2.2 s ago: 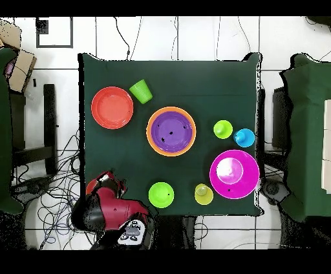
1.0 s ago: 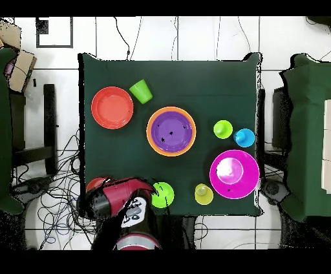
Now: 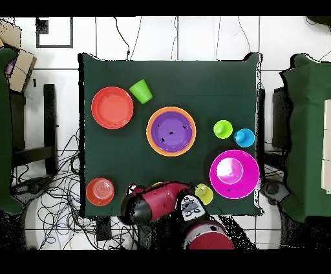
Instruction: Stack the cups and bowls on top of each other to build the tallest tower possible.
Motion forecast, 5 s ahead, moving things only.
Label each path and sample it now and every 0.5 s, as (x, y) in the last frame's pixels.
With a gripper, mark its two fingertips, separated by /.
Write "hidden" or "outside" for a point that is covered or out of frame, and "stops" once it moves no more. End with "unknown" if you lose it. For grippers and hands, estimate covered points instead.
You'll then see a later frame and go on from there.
gripper: (139, 186)/(148, 190) (127, 195)/(136, 197) (131, 203)/(140, 205) (142, 199)/(152, 202) (143, 193)/(153, 196) (143, 180)/(152, 183) (149, 176)/(158, 179) (153, 177)/(162, 180) (148, 177)/(157, 180) (144, 180)/(153, 183) (143, 183)/(153, 185)

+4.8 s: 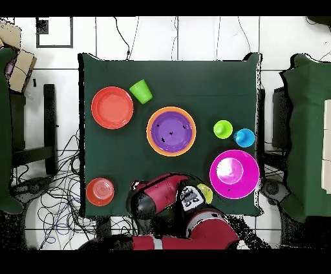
small green bowl: hidden hidden (164, 196) (163, 196) (159, 206) (163, 204) (168, 201) (170, 201) hidden (167, 197) (166, 197)
gripper: (143, 182)/(152, 184) (146, 183)/(155, 186) (149, 188)/(158, 190) (144, 199)/(153, 199) (147, 208)/(156, 209) (151, 206)/(160, 207) (156, 201)/(164, 203) (153, 197)/(162, 199) (147, 189)/(156, 192) (146, 186)/(155, 189) (147, 184)/(155, 187)

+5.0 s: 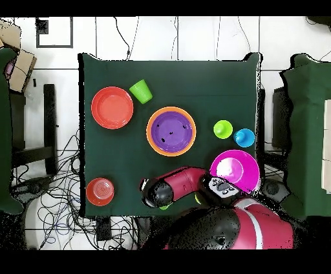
small green bowl: (166, 197) (166, 196) hidden hidden hidden hidden hidden (177, 206) stops
gripper: (147, 184)/(156, 187) (153, 181)/(161, 185) (158, 186)/(167, 188) (157, 188)/(166, 189) (157, 192)/(166, 193) (159, 195)/(168, 196) (161, 201)/(170, 202) (161, 205)/(170, 207) (162, 206)/(171, 208) (162, 207)/(171, 208) (165, 208)/(174, 210)

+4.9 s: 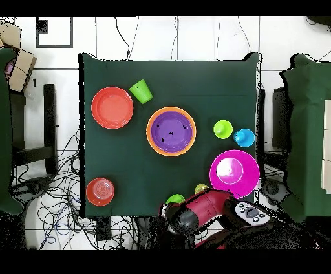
small green bowl: (177, 207) (176, 214) (177, 216) (177, 218) (177, 217) (177, 215) (177, 215) (177, 214) (176, 211) (176, 204) (175, 201)
gripper: (163, 207)/(172, 208) (167, 211)/(175, 214) (168, 219)/(176, 220) (168, 220)/(177, 222) (170, 219)/(178, 220) (173, 214)/(182, 214) (172, 214)/(181, 214) (172, 214)/(181, 214) (172, 212)/(181, 211) (172, 201)/(181, 199) (171, 199)/(180, 197)

